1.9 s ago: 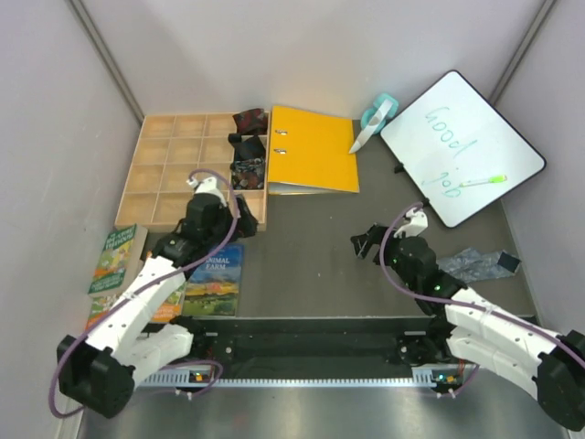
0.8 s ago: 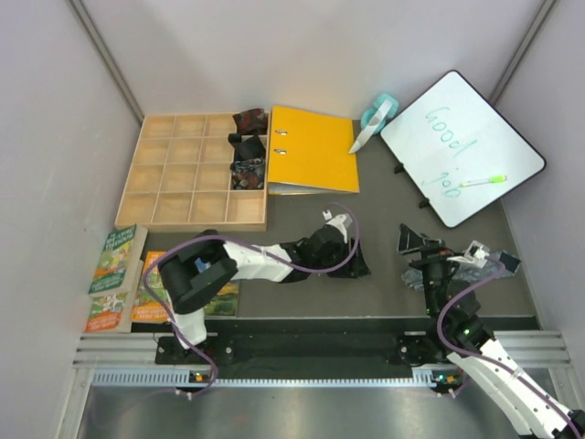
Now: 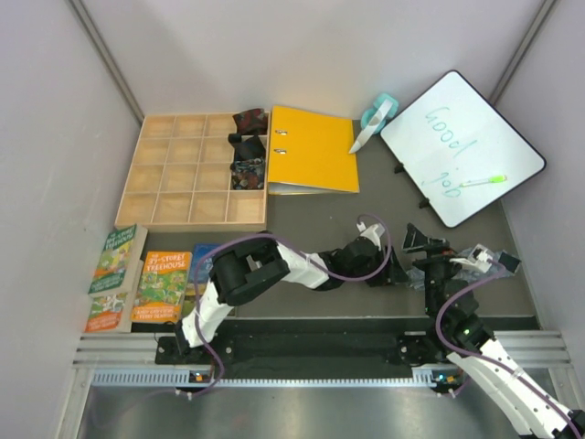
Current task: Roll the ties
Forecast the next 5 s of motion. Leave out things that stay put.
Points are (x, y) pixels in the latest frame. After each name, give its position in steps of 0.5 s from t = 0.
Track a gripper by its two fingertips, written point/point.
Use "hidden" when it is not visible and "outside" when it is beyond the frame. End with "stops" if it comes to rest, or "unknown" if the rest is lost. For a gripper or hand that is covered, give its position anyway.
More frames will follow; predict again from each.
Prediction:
grey patterned tie: (463, 269) (463, 269) (463, 269) (458, 271) (432, 268) (408, 275) (396, 279) (391, 280) stops
robot's left gripper: (397, 282)/(411, 280) (401, 284)/(412, 282) (406, 282)/(413, 280) (400, 287)/(400, 287) (336, 265)/(336, 265) (275, 279)/(276, 279) (244, 279)/(269, 280) (237, 270)/(264, 271) (282, 260)/(290, 261) (284, 279)/(288, 280) (276, 273)/(291, 275)

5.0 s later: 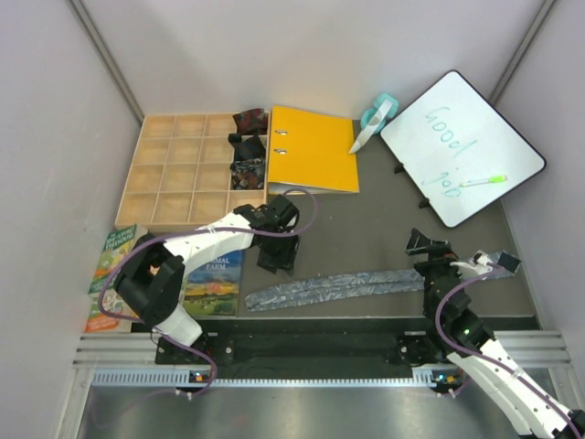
robot's left gripper: (276, 272)/(292, 275) (278, 279)/(291, 282) (283, 282)/(292, 285) (288, 287)/(290, 288) (291, 282)/(291, 282) (291, 286)/(291, 286) (280, 296)/(285, 298) (243, 273)/(271, 274) (232, 290)/(242, 286) (237, 300)/(246, 295) (241, 306)/(248, 302)

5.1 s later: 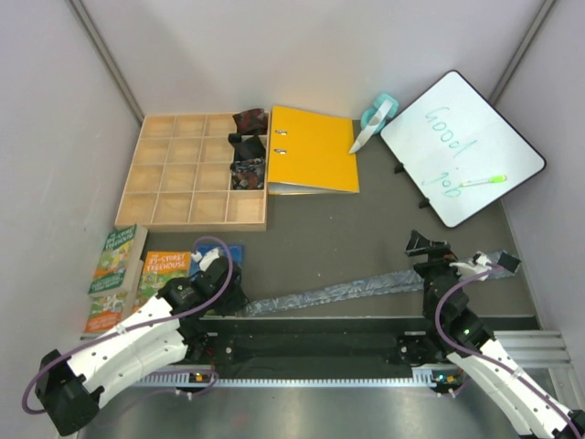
grey patterned tie: (391, 283) (391, 283) (391, 283) (391, 283) (391, 281) (388, 272) stops
robot's left gripper: (241, 306)/(249, 302) (238, 302)/(246, 297) (236, 310)/(243, 307) (241, 311)/(249, 307) (248, 306)/(249, 305) (243, 242)/(244, 242) (245, 262)/(245, 262) (236, 261)/(237, 261) (234, 258)/(235, 257) (242, 251)/(243, 251) (255, 252)/(256, 251)
robot's right gripper: (415, 231)/(431, 249) (415, 231)/(431, 249) (415, 231)/(431, 249) (415, 231)/(431, 249) (415, 231)/(431, 249) (410, 230)/(427, 246) (335, 214)/(353, 222) (276, 242)/(280, 243) (263, 260)/(263, 260) (258, 262)/(258, 262) (257, 263)/(257, 263)

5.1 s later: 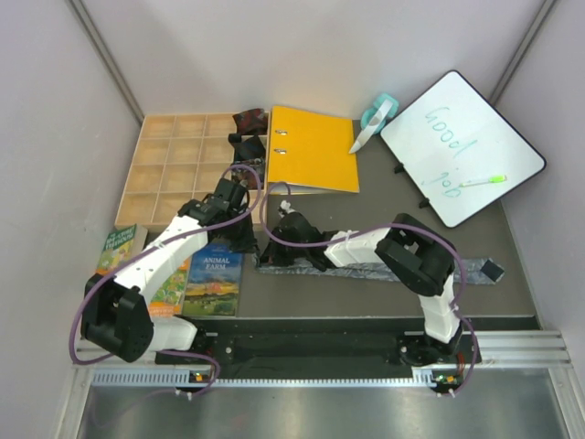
robot's left gripper: (257, 251)/(257, 251) (264, 255)/(265, 255) (272, 259)/(273, 259) (273, 263)/(280, 262) (262, 247)/(289, 244) (229, 250)/(252, 246) (215, 257)/(236, 251) (218, 259)/(238, 254) (232, 260)/(251, 254) (245, 263)/(260, 257) (249, 263)/(261, 259)
robot's right gripper: (258, 262)/(258, 262) (294, 241)/(294, 241) (344, 253)/(344, 253) (343, 251)/(343, 251) (326, 253)/(326, 253) (281, 252)/(281, 252) (258, 253)/(258, 253) (261, 259)/(261, 259) (271, 266)/(271, 266) (277, 266)/(277, 266) (276, 268)/(276, 268)

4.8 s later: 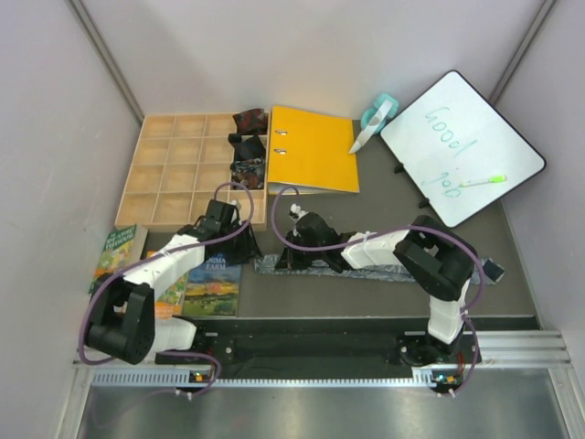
robot's left gripper: (250, 261)/(262, 257) (251, 266)/(261, 262) (255, 264)/(258, 263) (253, 267)/(256, 266) (255, 269)/(257, 268) (255, 269)/(257, 268) (256, 267)/(258, 267) (256, 266)/(258, 266) (258, 262)/(260, 262) (271, 261)/(274, 261) (279, 267)/(281, 266)
robot's right gripper: (276, 267)/(276, 267) (275, 267)/(275, 267) (272, 267)/(272, 267) (265, 247)/(265, 247) (268, 253)/(268, 253) (269, 267)/(269, 267) (280, 257)/(280, 257) (274, 266)/(274, 266) (273, 269)/(273, 269) (275, 271)/(275, 271) (281, 276)/(281, 276)

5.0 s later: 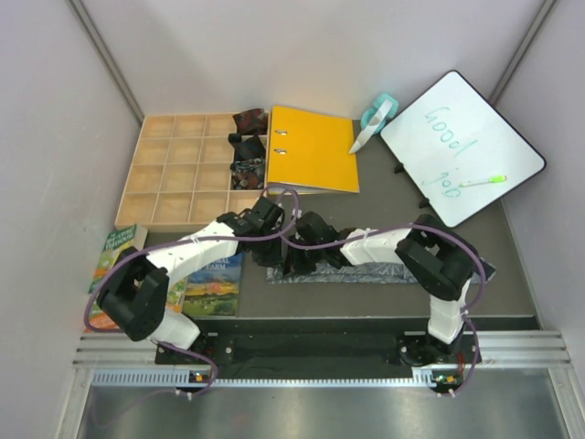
grey patterned tie: (386, 272) (386, 272) (386, 272) (386, 272) (386, 272) (386, 272) (386, 272) (387, 272) (387, 272) (383, 272) (374, 273)
robot's left gripper: (279, 267)/(281, 266) (282, 267)/(284, 267) (279, 265)/(298, 265) (269, 248)/(293, 248) (235, 260)/(256, 255) (240, 265)/(261, 260) (250, 270)/(270, 265) (261, 270)/(278, 266) (267, 273)/(278, 270) (274, 271)/(276, 270) (262, 267)/(265, 267)
robot's right gripper: (281, 276)/(281, 276) (306, 276)/(306, 276) (315, 276)/(315, 276) (297, 266)/(297, 266) (281, 267)/(281, 267) (280, 269)/(280, 269) (286, 271)/(286, 271) (288, 271)/(288, 271) (288, 271)/(288, 271) (287, 272)/(287, 272) (282, 270)/(282, 270)

